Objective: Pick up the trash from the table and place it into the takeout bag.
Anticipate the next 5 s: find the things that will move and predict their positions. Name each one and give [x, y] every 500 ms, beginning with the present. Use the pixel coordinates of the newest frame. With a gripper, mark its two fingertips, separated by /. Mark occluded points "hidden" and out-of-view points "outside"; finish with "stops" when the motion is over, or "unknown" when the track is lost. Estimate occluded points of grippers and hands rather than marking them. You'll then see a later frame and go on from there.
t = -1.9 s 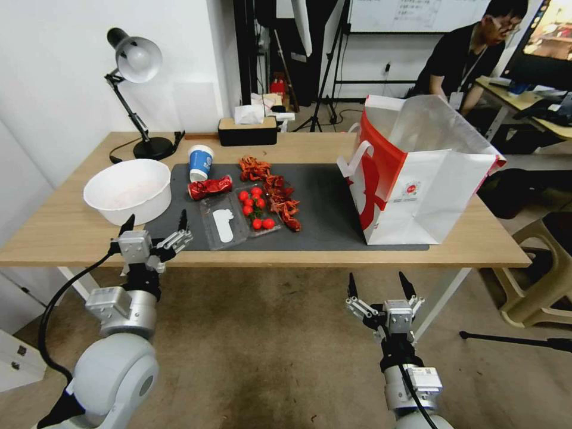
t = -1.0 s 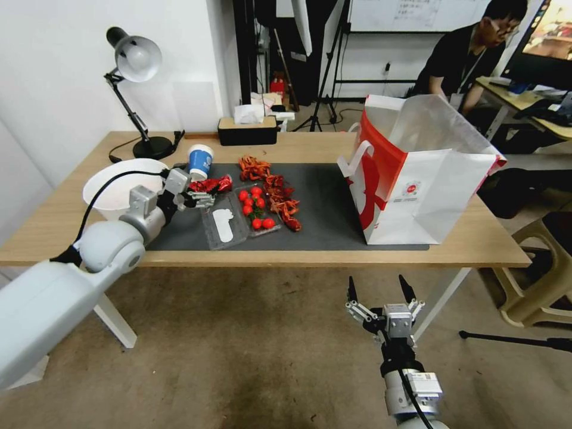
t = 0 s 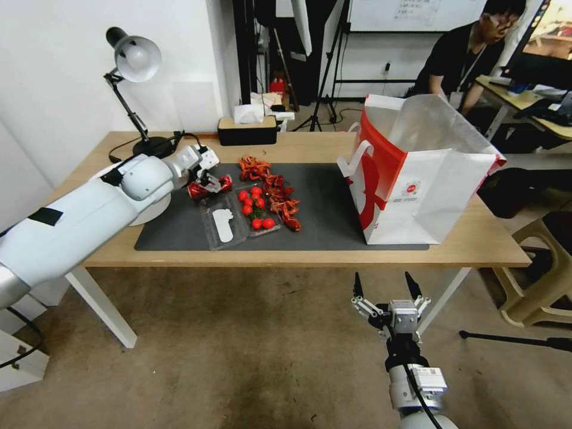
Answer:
crushed red soda can: [210, 187] [210, 187] [210, 187] [210, 186] [211, 184] [225, 166] [307, 95] [404, 84] [412, 113] [417, 131] hidden
robot's left gripper: [205, 154]/[225, 180] [209, 164]/[224, 187] [209, 168]/[224, 192] [205, 170]/[216, 188] [211, 177]/[213, 181] [211, 181]/[211, 181] [256, 121]/[256, 121] [408, 76]/[408, 76] [421, 99]/[422, 99] [405, 80]/[423, 95] [329, 91]/[363, 113]

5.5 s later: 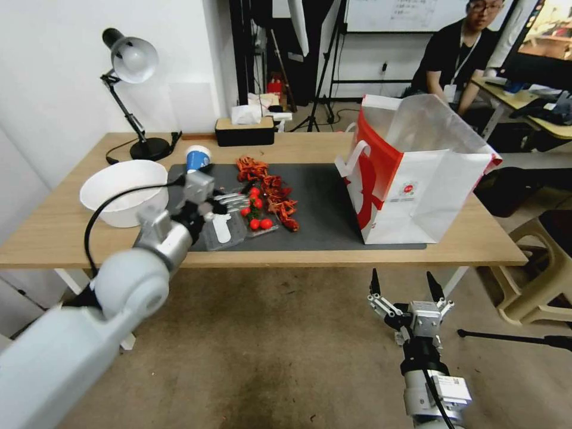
blue and white paper cup: [198, 164] [199, 164] [200, 164] [199, 164] [199, 164] [200, 164] [200, 164] [200, 164] [200, 164] [201, 164] [218, 145]
robot's left gripper: [236, 135]/[271, 155] [156, 197]/[201, 203] [134, 234]/[179, 236] [138, 231]/[182, 233] [136, 171]/[178, 173] [159, 137]/[195, 141] [176, 135]/[210, 140] [180, 152]/[210, 153] [187, 160]/[216, 159] [190, 164]/[214, 163] [198, 156]/[206, 155]
robot's right gripper: [408, 264]/[360, 265] [425, 274]/[373, 271] [425, 272]/[373, 271] [422, 272]/[370, 272] [408, 269]/[359, 270] [411, 270]/[362, 271] stops

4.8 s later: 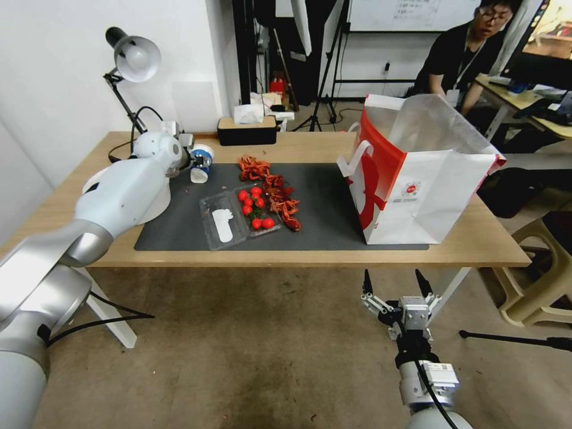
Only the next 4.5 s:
blue and white paper cup: [201, 164] [243, 116] [366, 88] [420, 98] hidden hidden hidden hidden hidden hidden
robot's left gripper: [192, 165]/[207, 164] [249, 111]/[252, 111] [381, 75]/[383, 75] [415, 107]/[418, 108] [386, 104]/[411, 113] [290, 127]/[328, 138] [225, 179]/[262, 187] [179, 202]/[219, 205] [147, 248]/[190, 243] [138, 267]/[182, 259]
robot's right gripper: [415, 271]/[366, 271] [414, 271]/[365, 271] [417, 272]/[368, 272] [418, 273]/[369, 272] [416, 274]/[367, 273] [417, 276]/[367, 275] [418, 277]/[368, 276] [421, 279]/[370, 277] [415, 277]/[365, 277] [400, 274]/[353, 277]

